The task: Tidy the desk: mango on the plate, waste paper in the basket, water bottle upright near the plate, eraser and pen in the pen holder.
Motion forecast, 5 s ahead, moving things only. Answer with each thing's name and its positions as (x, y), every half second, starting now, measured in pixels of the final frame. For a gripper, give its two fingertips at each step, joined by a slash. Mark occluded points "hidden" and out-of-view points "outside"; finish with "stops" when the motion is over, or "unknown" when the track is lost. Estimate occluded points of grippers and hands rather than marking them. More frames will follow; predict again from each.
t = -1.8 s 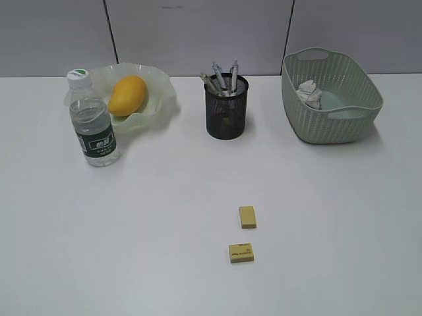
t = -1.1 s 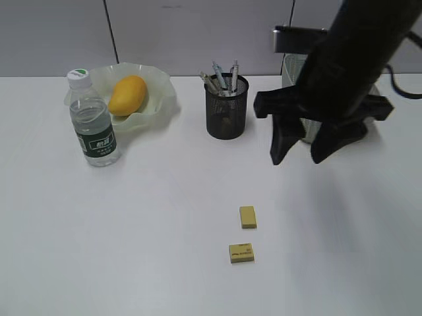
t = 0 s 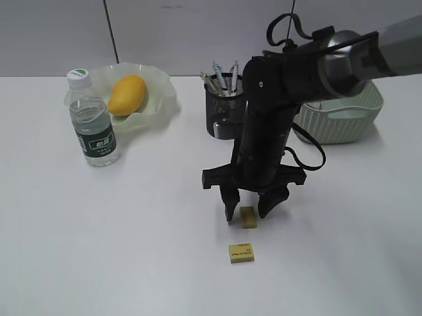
robot's right gripper: (230, 214)/(259, 213) (231, 218)/(258, 217) (242, 221)/(255, 220) (242, 123)/(256, 121) (232, 59)/(245, 56) (217, 68)/(228, 66) (218, 68)/(229, 65) (214, 65)/(231, 62) (212, 68)/(239, 62) (250, 26)/(278, 22) (331, 30)/(359, 27)

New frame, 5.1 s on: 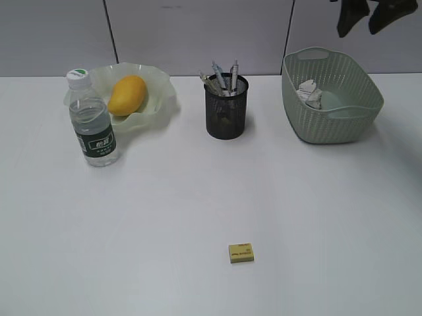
robot's right gripper: (342, 31)/(371, 29) (384, 42)/(412, 40) (403, 57)/outside outside outside stops

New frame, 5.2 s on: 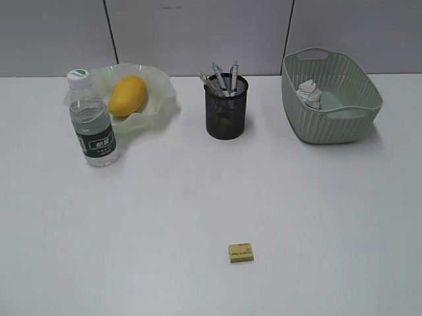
robot's left gripper: outside outside outside outside (70, 151)/(83, 186) (197, 185)/(200, 221) (243, 220)/(245, 252) (242, 237)/(245, 267) (244, 239)/(246, 268) (242, 249)/(243, 263) (245, 214)/(249, 227)

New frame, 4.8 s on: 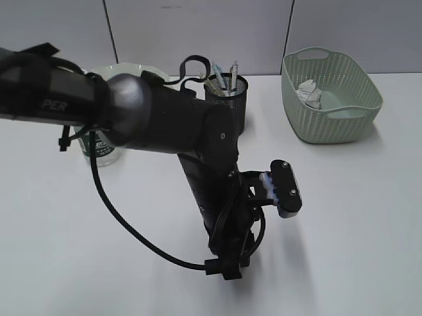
robot's left gripper: (241, 250)/(242, 264) (224, 147)/(233, 155) (222, 5)/(234, 7) (221, 23)/(232, 25) (226, 59)/(236, 61) (229, 72)/(239, 75) (229, 83)/(238, 86) (227, 80)/(242, 85) (225, 61)/(247, 68) (198, 10)/(225, 18) outside

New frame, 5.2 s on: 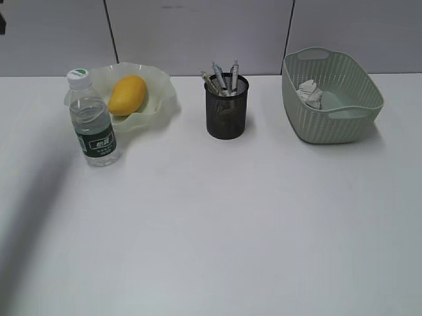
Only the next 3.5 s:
robot's left gripper: outside/(3, 23) outside outside outside stops

